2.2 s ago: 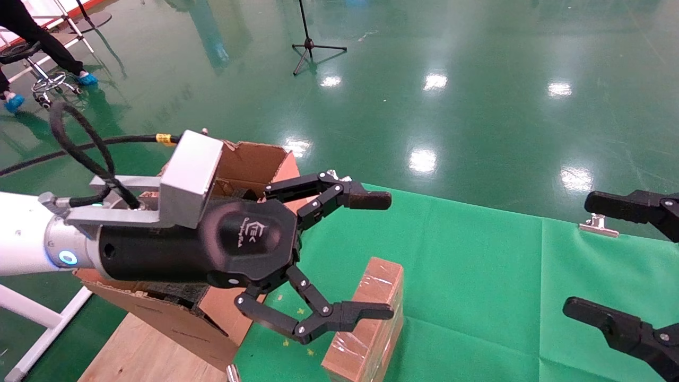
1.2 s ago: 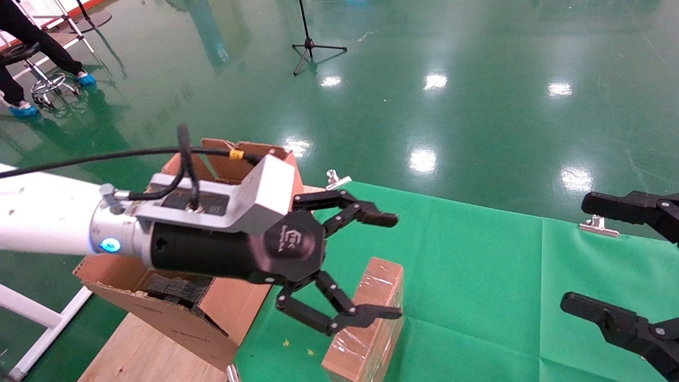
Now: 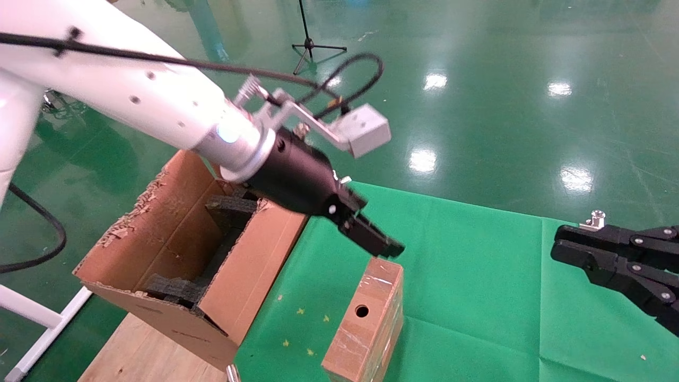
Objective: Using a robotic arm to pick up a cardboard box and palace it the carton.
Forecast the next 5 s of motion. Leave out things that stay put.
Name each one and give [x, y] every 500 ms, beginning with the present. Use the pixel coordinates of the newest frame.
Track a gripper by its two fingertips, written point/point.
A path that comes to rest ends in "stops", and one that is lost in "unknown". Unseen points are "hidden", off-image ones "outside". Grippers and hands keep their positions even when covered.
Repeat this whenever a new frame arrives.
small taped cardboard box: [365, 324] [365, 324] [365, 324] [365, 324] [365, 324] [365, 324] [361, 289] [274, 175] [206, 138] [186, 176] [167, 214]
robot's left gripper: [415, 274]/[387, 228] [426, 327]/[383, 285] [425, 335]/[382, 293] [423, 340]/[382, 297] [423, 340]/[383, 299] [420, 337]/[388, 304] [411, 302]/[395, 284] [316, 151]/[306, 138] [190, 157]/[182, 147] [177, 177]/[168, 169] [182, 199]/[173, 193]

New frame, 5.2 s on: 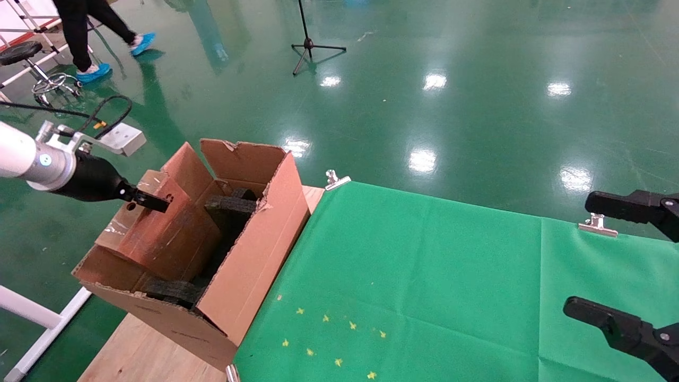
small taped cardboard box: [159, 229] [165, 242] [171, 253] [174, 255] [175, 254] [181, 248] [193, 254] [202, 265] stops
robot's left gripper: [182, 210]/[173, 205] [186, 231]/[177, 226] [198, 251]/[189, 246] [204, 258]/[196, 255] [204, 254]/[195, 251] [204, 252]/[189, 246] [222, 224]/[199, 212] [245, 245]/[231, 216] [259, 251]/[247, 218] [307, 264]/[300, 220] [355, 287]/[351, 226]

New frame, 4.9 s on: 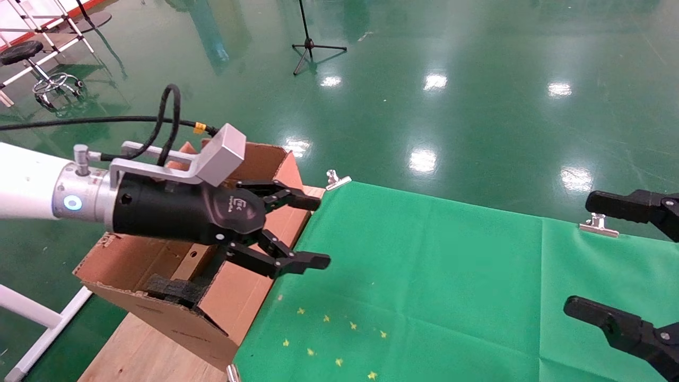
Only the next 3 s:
robot's left gripper: [345, 281]/[341, 225] [389, 314]/[388, 234] [421, 361]/[422, 245] [425, 369]/[425, 246] [423, 365]/[424, 245] stops

